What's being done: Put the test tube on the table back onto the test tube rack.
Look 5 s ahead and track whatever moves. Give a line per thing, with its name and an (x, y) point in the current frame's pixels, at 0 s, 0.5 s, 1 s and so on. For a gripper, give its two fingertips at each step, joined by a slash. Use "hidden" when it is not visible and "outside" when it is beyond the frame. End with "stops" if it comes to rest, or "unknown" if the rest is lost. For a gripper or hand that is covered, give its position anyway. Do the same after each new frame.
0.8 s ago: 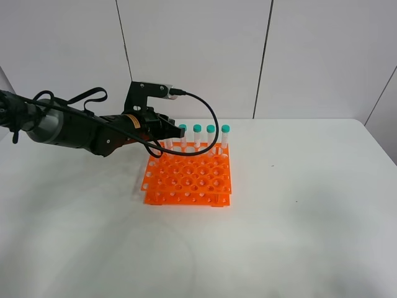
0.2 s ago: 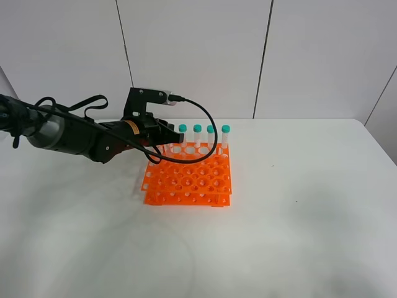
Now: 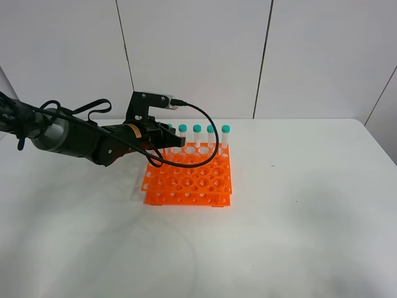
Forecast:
black robot gripper: (182, 143)/(176, 136) (182, 143)/(176, 136) (182, 143)/(176, 136) (183, 144)/(177, 136) (184, 145)/(179, 135) (185, 146)/(180, 135) (159, 124)/(152, 114) (133, 102)/(124, 93) (73, 119)/(68, 108) outside outside

